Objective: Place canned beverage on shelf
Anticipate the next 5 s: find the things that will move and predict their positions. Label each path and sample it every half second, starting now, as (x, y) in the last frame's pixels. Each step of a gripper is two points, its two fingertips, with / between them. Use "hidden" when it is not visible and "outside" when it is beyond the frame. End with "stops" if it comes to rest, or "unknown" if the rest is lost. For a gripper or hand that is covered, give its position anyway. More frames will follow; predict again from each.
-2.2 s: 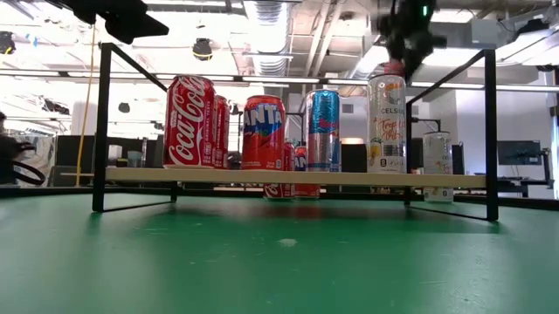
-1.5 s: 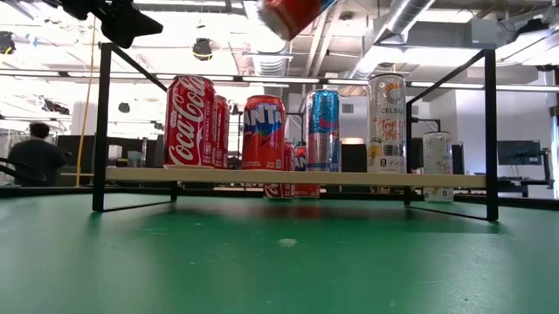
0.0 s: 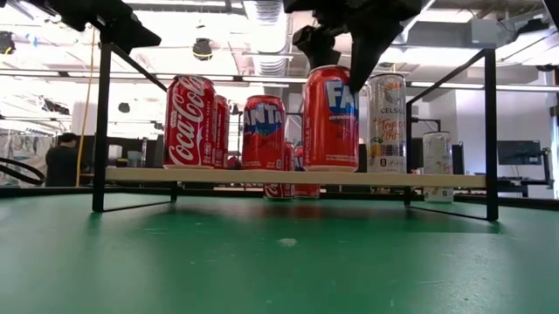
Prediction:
red Fanta can: (331, 119) (331, 119) (331, 119) (331, 119) (331, 119) (319, 121) (312, 123) (292, 123) (275, 123) (269, 123) (266, 124)
robot's left gripper: (162, 39)/(137, 11) (162, 39)/(137, 11) (165, 11)/outside outside outside outside outside stops
robot's right gripper: (356, 94)/(323, 98) (399, 22)/(370, 47) (407, 10)/(387, 29) (389, 61)/(389, 61) (361, 90)/(361, 90) (340, 119)/(340, 119) (354, 123)/(354, 123) (324, 121)/(324, 121) (299, 117)/(299, 117) (295, 113)/(295, 113) (298, 117)/(298, 117)

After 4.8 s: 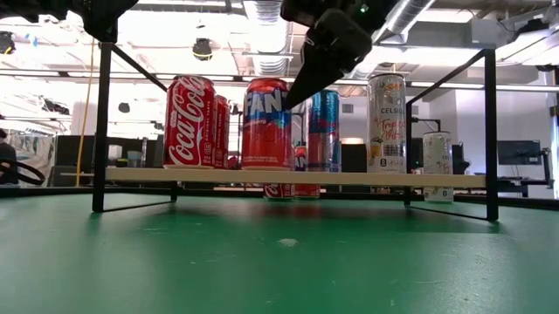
robot's left gripper: outside outside outside outside outside outside (138, 4)/outside (138, 9)/outside (138, 22)/outside (138, 21)/outside (135, 14)/outside
robot's right gripper: (285, 107)/(285, 107) (289, 112)/(289, 111) (290, 115)/(290, 115) (296, 119)/(296, 119) (289, 115)/(289, 115) (306, 118)/(306, 117) (321, 6)/(321, 6) (336, 37)/(337, 38) (366, 36)/(366, 37) outside outside

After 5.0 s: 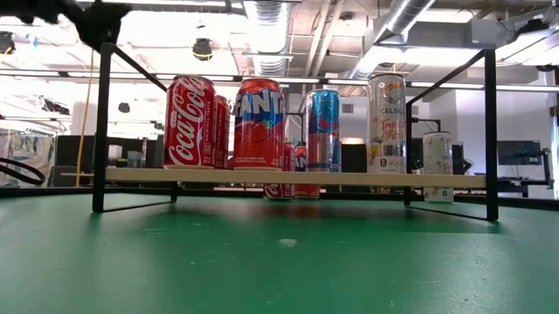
blue and silver Red Bull can: hidden hidden hidden hidden hidden hidden hidden hidden hidden (152, 19) (328, 33)
robot's left gripper: (135, 14)/outside outside outside outside outside outside outside outside outside outside outside

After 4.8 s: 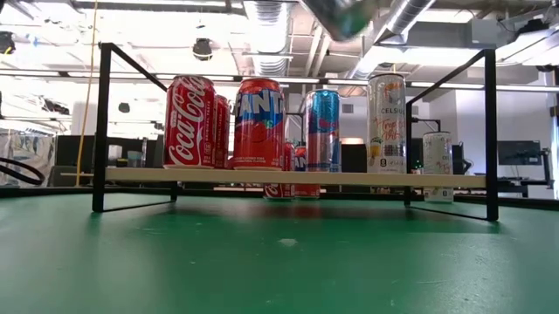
blue and silver Red Bull can: (333, 3) (321, 79) (321, 96) (320, 110) (316, 112) stops
robot's left gripper: outside (313, 46)/(314, 25) (321, 74)/(319, 61) (318, 77)/(317, 63) (318, 78)/(318, 63) (320, 76)/(321, 55) (308, 21)/outside outside outside outside outside
robot's right gripper: outside outside outside outside outside outside outside outside outside (310, 27)/(307, 44) (310, 50)/(308, 63)

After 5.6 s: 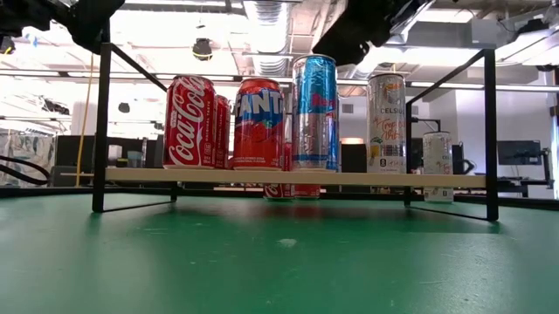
robot's right gripper: (314, 53)/(310, 69) (314, 43)/(307, 62) (315, 51)/(309, 68) (312, 59)/(309, 75) (315, 40)/(308, 59) (301, 37)/(300, 51) (299, 14)/(298, 33) (298, 10)/(298, 27) (299, 15)/(301, 34) (302, 23)/(304, 42) (300, 27)/(305, 42)

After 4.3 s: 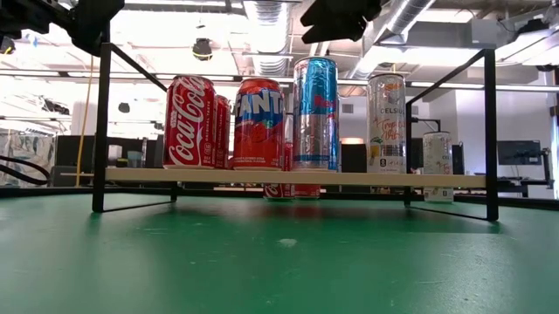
robot's right gripper: (302, 23)/(304, 41) (301, 26)/(305, 42) (300, 30)/(307, 45) (303, 36)/(309, 48) (304, 27)/(304, 30) (303, 26)/(304, 35) (301, 30)/(310, 44) (309, 30)/(309, 54) (305, 76)/(306, 90) (306, 82)/(308, 91) (315, 89)/(318, 94)

